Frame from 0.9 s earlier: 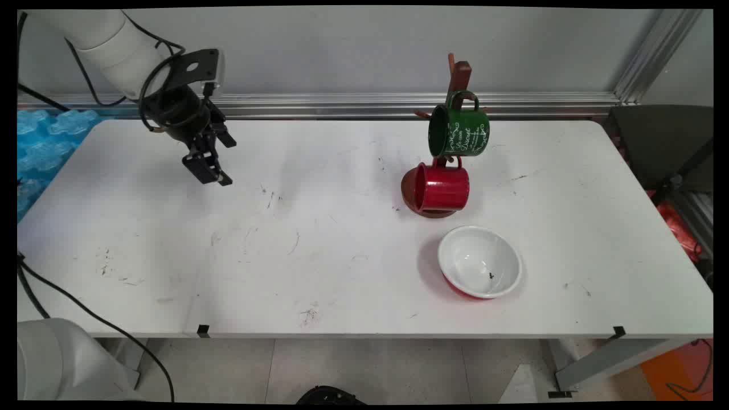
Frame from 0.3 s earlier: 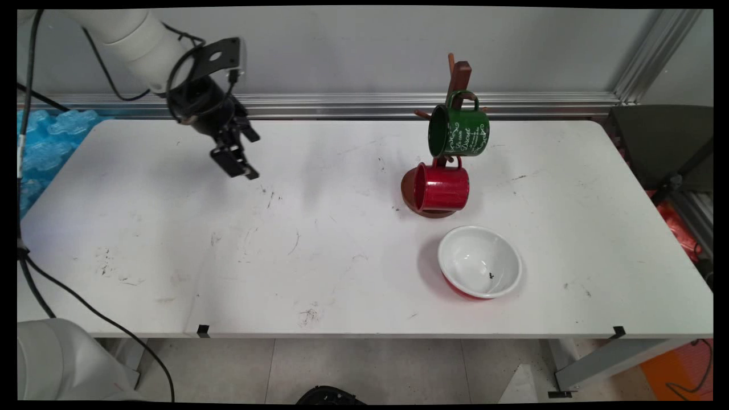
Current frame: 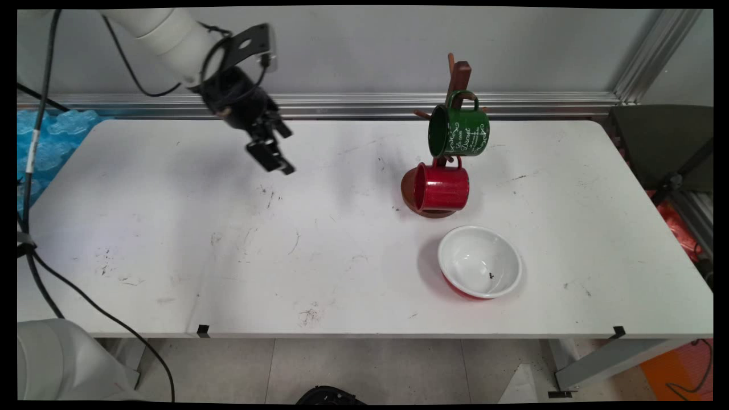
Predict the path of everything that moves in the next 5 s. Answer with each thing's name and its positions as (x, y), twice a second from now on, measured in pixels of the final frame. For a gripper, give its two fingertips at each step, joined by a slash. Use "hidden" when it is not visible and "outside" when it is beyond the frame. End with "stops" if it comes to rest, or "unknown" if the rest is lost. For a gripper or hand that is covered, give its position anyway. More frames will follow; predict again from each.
black robot gripper: (290, 172)/(288, 134) (346, 164)/(338, 127) (386, 161)/(376, 125) (411, 161)/(398, 127) (425, 159)/(411, 126) (425, 158)/(409, 124) (419, 160)/(402, 125) (428, 157)/(410, 125) (440, 153)/(420, 123) (454, 150)/(434, 121) (464, 148)/(443, 120)

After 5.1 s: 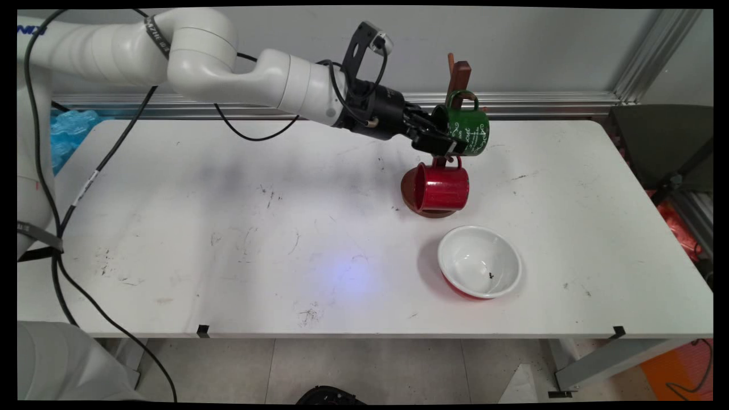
green mug with white lettering: (459, 129) (460, 126) (463, 129) (466, 133) (469, 137) (425, 147) (380, 158) (347, 161) (313, 164) (303, 167) (298, 170)
black robot gripper: (466, 147)/(445, 120) (465, 142)/(458, 132) (467, 145)/(462, 137) (470, 149)/(464, 142) (473, 154)/(467, 146) (424, 165)/(420, 156) (375, 177)/(374, 166) (338, 178)/(338, 168) (302, 179)/(303, 169) (292, 181)/(294, 172) (288, 183)/(290, 174)

